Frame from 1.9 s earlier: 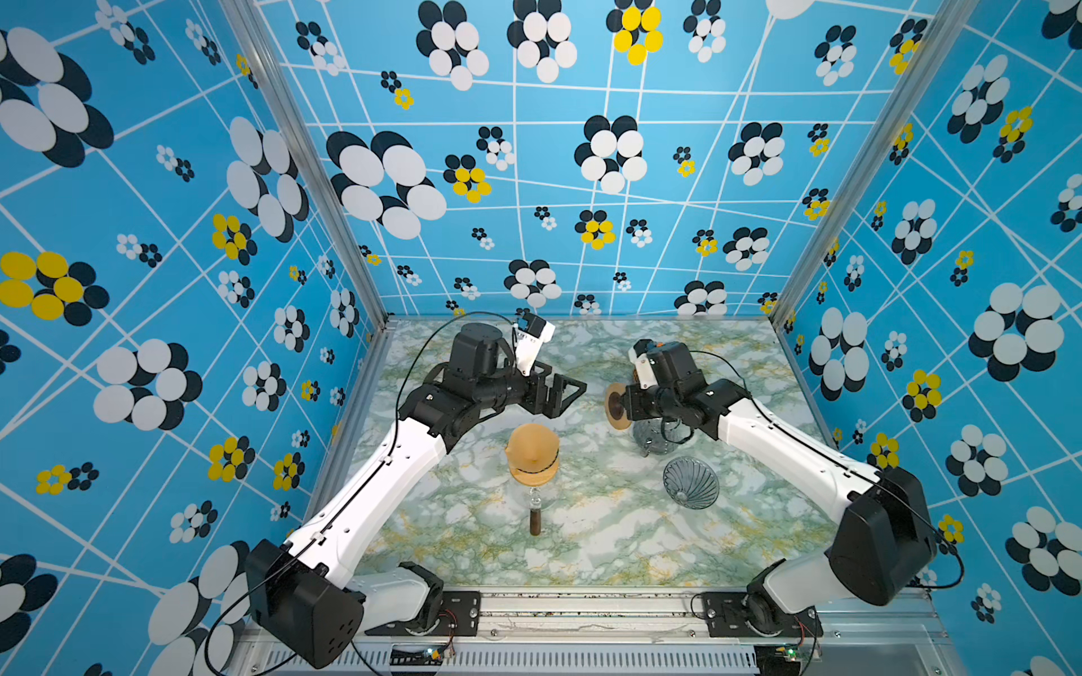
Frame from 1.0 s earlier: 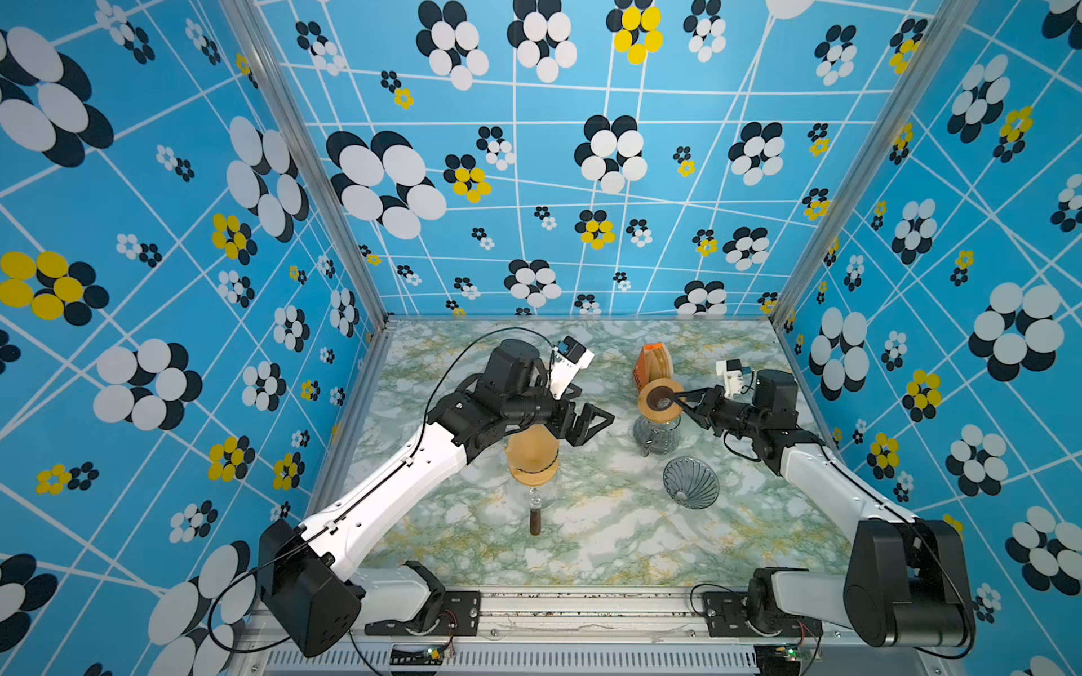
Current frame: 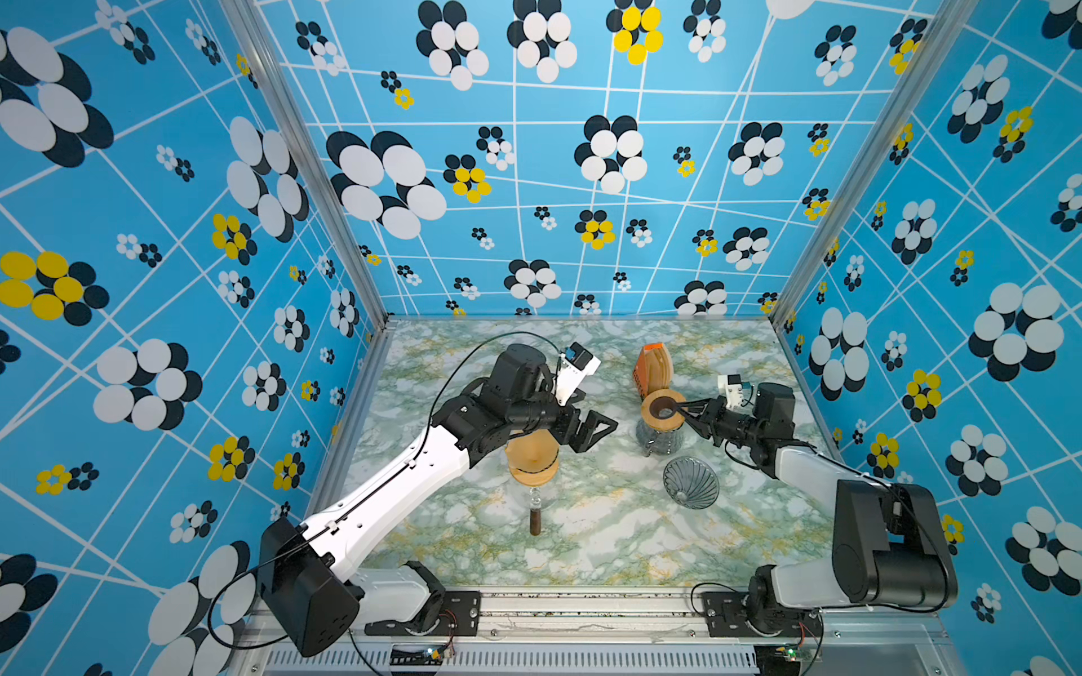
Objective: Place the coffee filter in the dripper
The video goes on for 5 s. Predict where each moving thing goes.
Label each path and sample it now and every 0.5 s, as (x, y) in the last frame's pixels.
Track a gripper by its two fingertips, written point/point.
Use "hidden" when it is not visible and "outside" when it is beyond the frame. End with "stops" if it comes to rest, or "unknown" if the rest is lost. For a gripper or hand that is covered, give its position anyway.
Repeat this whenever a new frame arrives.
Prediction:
robot's right gripper: (675, 406)/(677, 410) (679, 408)/(681, 415) (683, 411)/(686, 419) (692, 413)/(698, 422) (688, 411)/(702, 427) (678, 417)/(691, 429) (680, 417)/(690, 427) (682, 416)/(689, 423) (684, 415)/(693, 424) (692, 419)/(706, 430) (708, 460)/(727, 473)

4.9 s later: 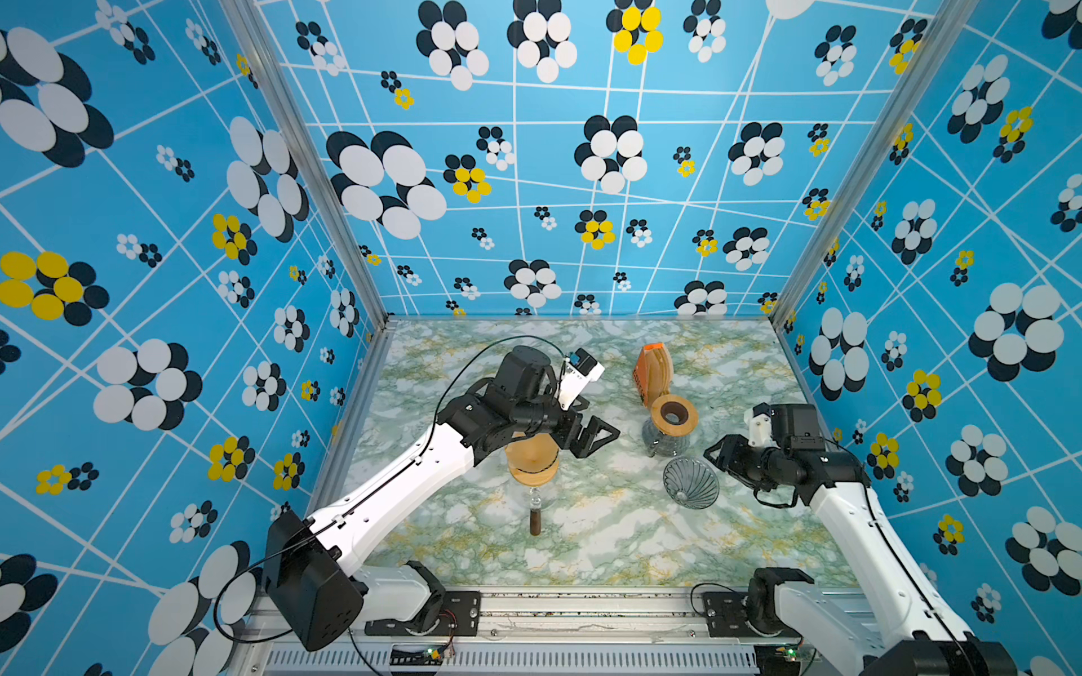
ribbed glass dripper: (690, 482) (690, 482) (690, 482) (690, 482) (687, 480) (688, 472) (691, 462) (692, 433) (690, 407) (685, 401) (682, 401)
robot's left gripper: (589, 405)/(618, 434) (602, 415)/(626, 446) (609, 419)/(633, 451) (613, 426)/(636, 459) (612, 427)/(635, 460) (611, 427)/(635, 460) (611, 427)/(634, 460) (604, 416)/(630, 451) (596, 406)/(625, 442) stops
robot's right gripper: (705, 453)/(724, 465) (705, 479)/(723, 493) (696, 484)/(709, 496) (693, 485)/(703, 494) (694, 487)/(700, 491) (695, 486)/(699, 489) (697, 482)/(700, 484) (706, 439)/(709, 442) (702, 415)/(704, 417) (698, 407)/(700, 409) (693, 410)/(695, 411)

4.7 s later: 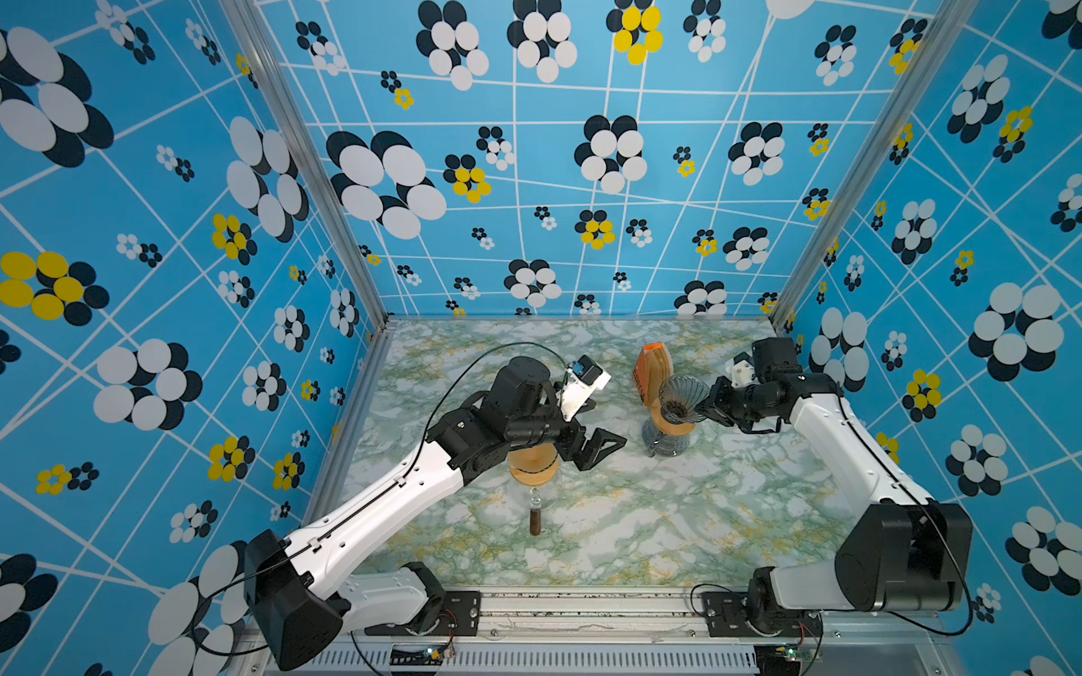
robot's left gripper: (596, 406)/(624, 442) (596, 406)/(624, 442) (596, 406)/(624, 442) (596, 406)/(624, 442) (596, 406)/(624, 442) (596, 403)/(627, 438) (623, 417)/(659, 447) (643, 430)/(672, 453) stops
robot's right gripper: (696, 408)/(698, 410) (692, 409)/(694, 410) (692, 410)/(696, 412) (693, 405)/(697, 408) (692, 405)/(697, 408) (698, 400)/(715, 411) (704, 407)/(729, 419) (709, 416)/(737, 425) stops

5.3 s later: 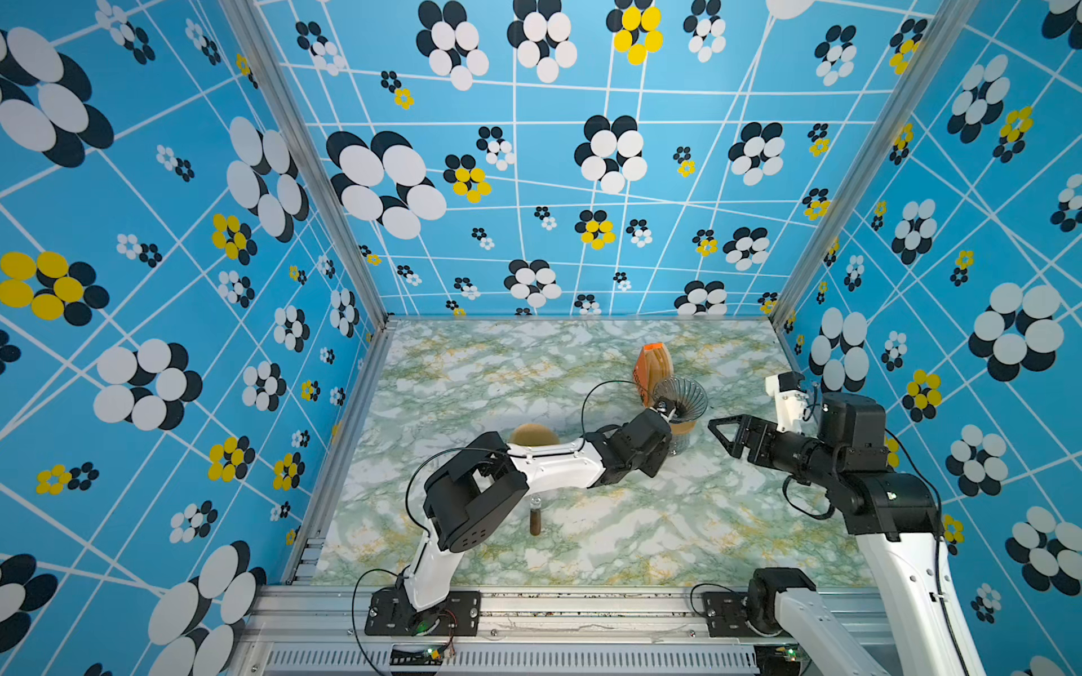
wooden ring holder: (675, 416) (675, 416) (675, 416) (675, 416) (675, 417) (671, 429) (666, 440) (659, 449) (653, 456) stops
ribbed glass dripper: (678, 404) (678, 404) (678, 404) (678, 404) (676, 404) (672, 416) (667, 426) (660, 435) (655, 442) stops
grey glass carafe: (666, 436) (666, 436) (666, 436) (666, 436) (666, 438) (662, 448) (657, 459) (651, 468) (646, 474) stops
robot's left gripper: (647, 437)/(664, 448) (648, 436)/(661, 445) (650, 439)/(660, 446) (646, 444)/(653, 449) (645, 445)/(651, 449) (641, 456)/(647, 460) (632, 466)/(638, 471) (624, 477)/(630, 482) (619, 483)/(626, 488) (615, 476)/(631, 488) (621, 461)/(641, 474)
robot's right gripper: (710, 424)/(739, 432) (710, 424)/(739, 432) (710, 424)/(738, 433) (709, 426)/(738, 434) (709, 426)/(738, 434) (709, 426)/(738, 434) (709, 426)/(738, 434) (708, 425)/(737, 434) (708, 424)/(736, 434) (703, 425)/(727, 434) (688, 430)/(702, 438)

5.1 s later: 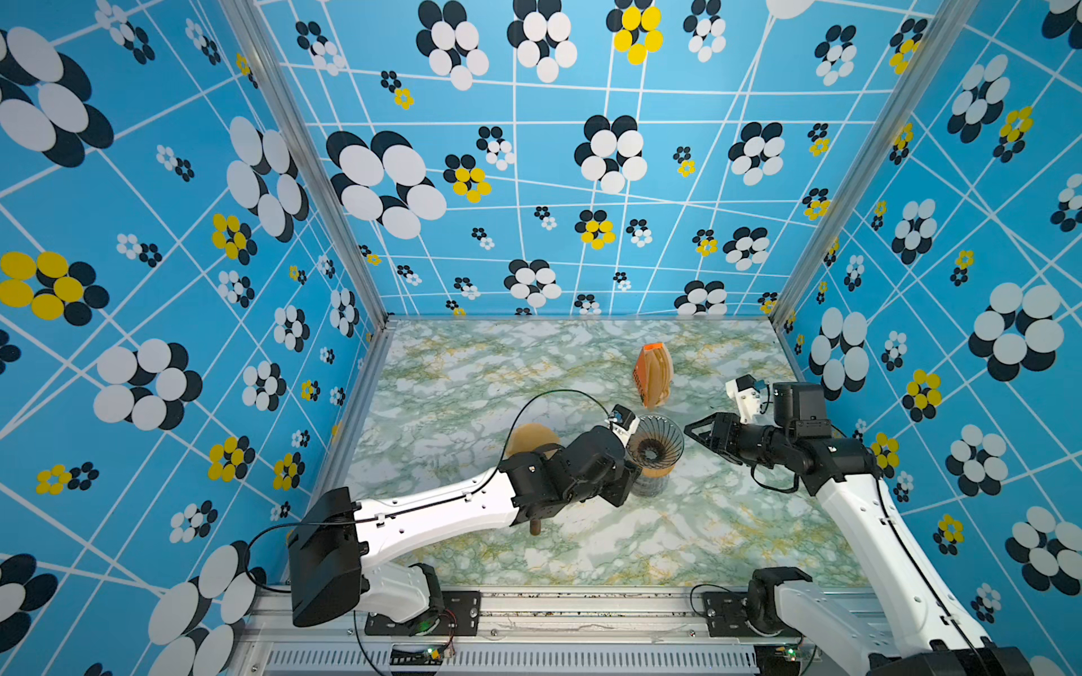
robot's left gripper: (620, 458)/(640, 471) (608, 441)/(627, 442) (618, 439)/(638, 438) (625, 438)/(643, 436) (629, 435)/(647, 433) (625, 435)/(644, 433) (607, 394)/(643, 400) (594, 385)/(625, 403) (591, 393)/(621, 412) stops
robot's right gripper: (685, 430)/(698, 438) (678, 430)/(688, 435) (678, 431)/(683, 435) (678, 430)/(682, 432) (679, 430)/(682, 432) (676, 428)/(685, 434) (683, 386)/(694, 390) (674, 367)/(683, 370) (651, 355)/(658, 357) stops

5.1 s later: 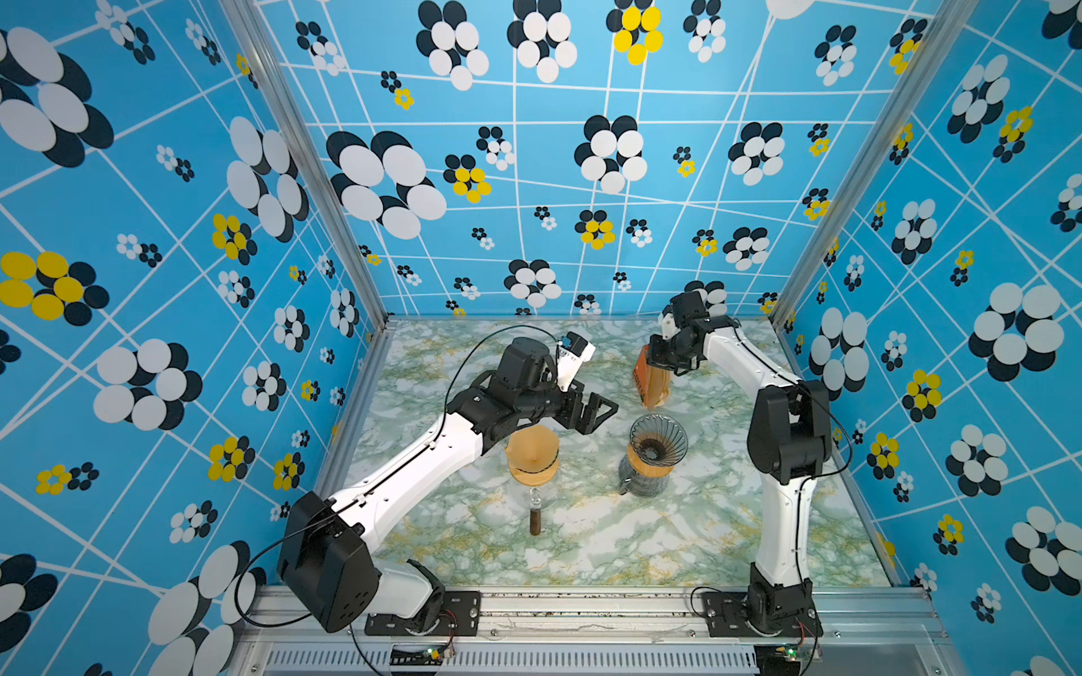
brown paper coffee filter: (661, 375) (663, 375) (674, 371) (686, 366) (698, 404) (681, 433) (669, 433) (661, 434) stops
robot's left gripper: (584, 388)/(616, 408) (584, 388)/(617, 408) (586, 386)/(618, 408) (583, 381)/(616, 405) (582, 380)/(615, 404) (588, 392)/(618, 422) (593, 395)/(621, 428) (594, 396)/(622, 429) (585, 387)/(626, 401) (603, 407)/(648, 414) (622, 418)/(666, 423)
robot's right gripper: (648, 360)/(652, 361) (652, 359)/(653, 360) (667, 345)/(668, 345) (685, 347)/(686, 347) (697, 394)/(698, 394) (674, 419)/(675, 418) (658, 429)/(669, 425) (652, 425)/(666, 421) (670, 432)/(702, 429) (675, 438)/(696, 437) (674, 448)/(685, 449)

